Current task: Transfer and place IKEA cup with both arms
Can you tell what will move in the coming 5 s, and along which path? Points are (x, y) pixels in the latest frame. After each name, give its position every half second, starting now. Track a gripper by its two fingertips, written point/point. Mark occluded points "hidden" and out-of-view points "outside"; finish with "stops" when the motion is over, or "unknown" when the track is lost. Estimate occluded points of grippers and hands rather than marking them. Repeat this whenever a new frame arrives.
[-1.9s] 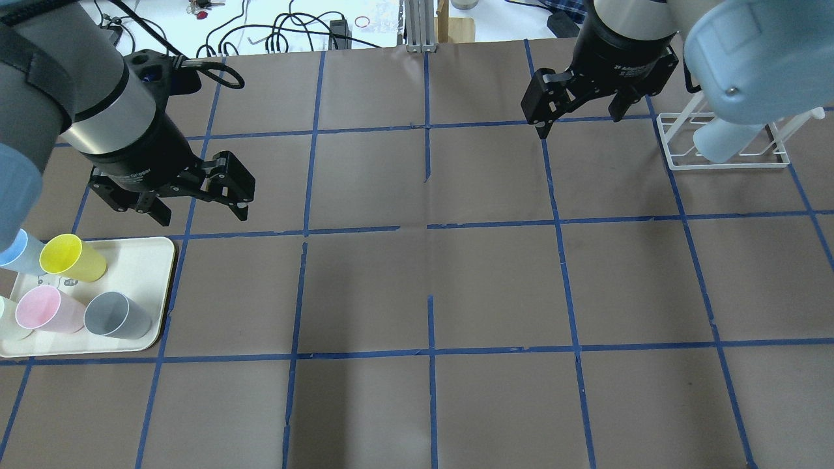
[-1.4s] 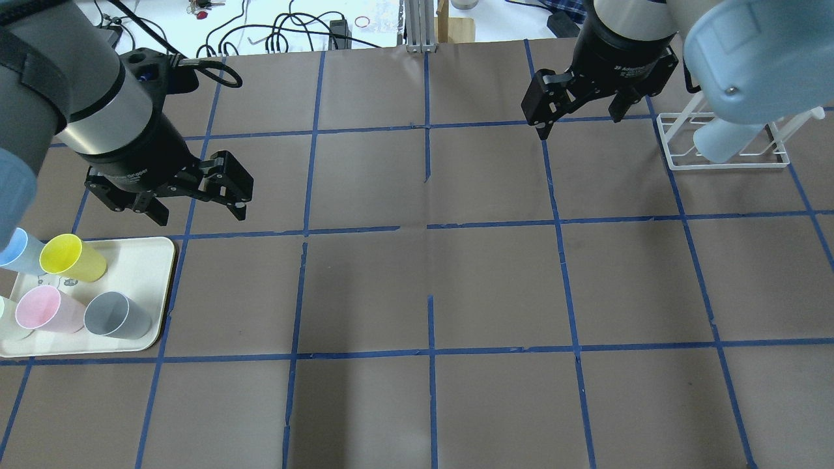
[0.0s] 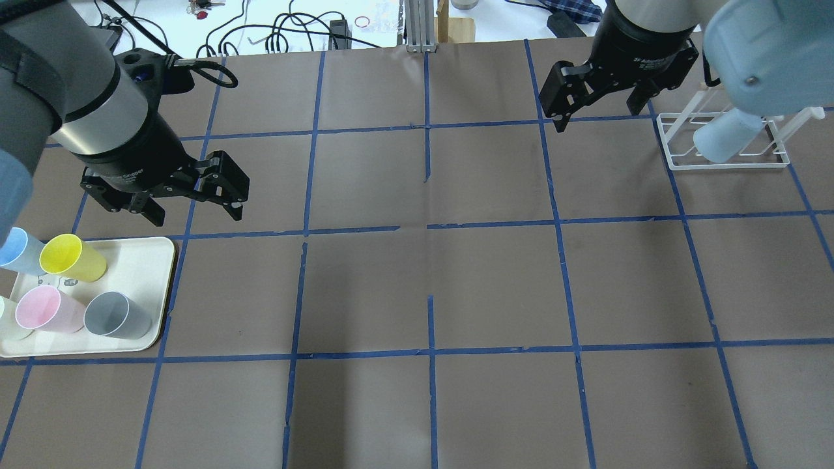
light blue cup: (727, 134) (727, 134) (727, 134) (727, 134) (727, 134) (727, 134) (727, 134) (726, 134) (725, 132) (744, 120) (767, 112)
robot's right gripper: (560, 125)/(629, 111) (588, 116)/(657, 102) (666, 102)/(735, 88) (756, 98)/(816, 79) (737, 110)/(767, 74) (743, 124)/(759, 83) (733, 137)/(745, 98) (728, 143)/(740, 105) (729, 139)/(737, 112) (748, 126)/(757, 97) (778, 119)/(789, 86)

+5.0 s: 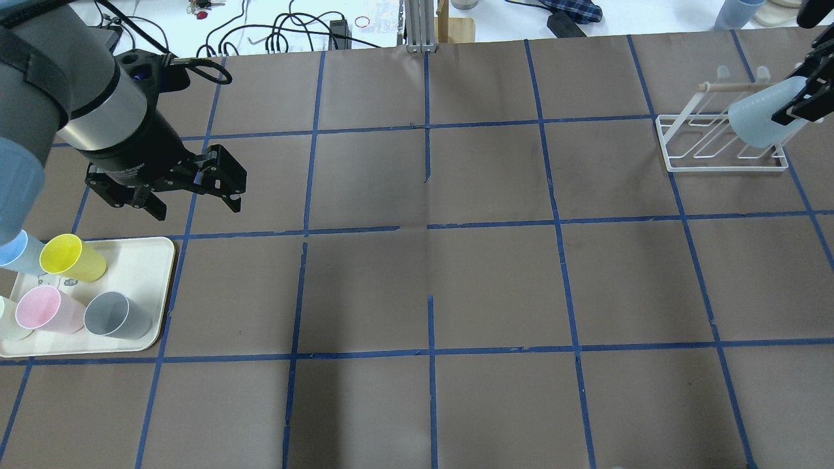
light blue cup: (768, 112) (715, 122) (652, 137) (616, 141) (579, 144) (532, 138) (478, 125) (434, 123) (412, 132) (407, 133) (383, 133)
robot's left gripper: (169, 213)/(236, 205) (223, 196)/(282, 180) (275, 167)/(315, 128) (316, 148)/(334, 95) (342, 124)/(342, 64) (368, 116)/(363, 57) (397, 128)/(390, 69) (407, 128)/(400, 72) (420, 131)/(415, 81) (427, 114)/(426, 96) (416, 101)/(415, 95)
robot's right gripper: (778, 119)/(789, 86) (717, 123)/(732, 100) (654, 132)/(672, 125) (621, 137)/(635, 147) (593, 131)/(600, 157) (535, 112)/(540, 148) (480, 96)/(486, 134) (438, 99)/(446, 138) (419, 106)/(429, 145) (421, 98)/(435, 151) (435, 72)/(449, 128)

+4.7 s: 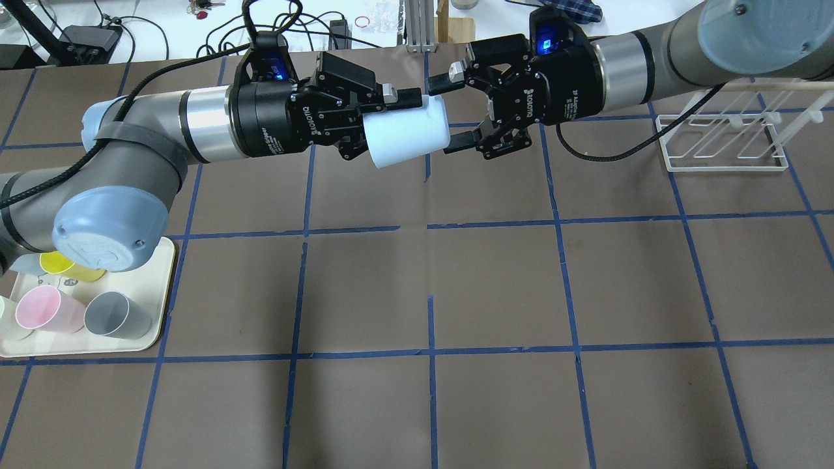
light blue cup: (405, 132) (367, 135) (328, 138) (257, 159) (157, 197) (76, 234) (83, 234) (91, 236) (103, 242) (115, 251) (123, 256)
robot's left gripper: (423, 108)/(423, 96) (404, 97)/(404, 94) (357, 108)/(357, 106) (294, 137)/(295, 135) (186, 191)/(188, 190) (109, 233)/(111, 233) (108, 236)/(109, 236) (118, 237)/(120, 237) (129, 243)/(131, 243) (140, 253)/(141, 253) (137, 259)/(146, 259)
robot's right gripper: (425, 89)/(439, 144) (450, 78)/(464, 132) (486, 124)/(512, 160) (539, 151)/(580, 165) (590, 147)/(648, 138) (573, 143)/(640, 126) (543, 127)/(609, 118) (555, 126)/(624, 120) (558, 133)/(628, 128) (558, 118)/(629, 119) (557, 117)/(628, 118)

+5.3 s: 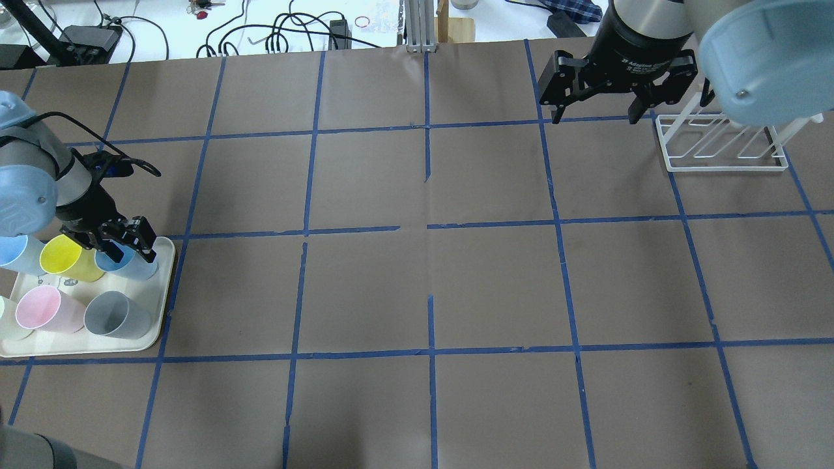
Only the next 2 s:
robot's left gripper: (124, 258)/(150, 258) (80, 218)/(131, 216) (101, 171)/(164, 171) (137, 183)/(203, 185) (174, 213)/(242, 212)

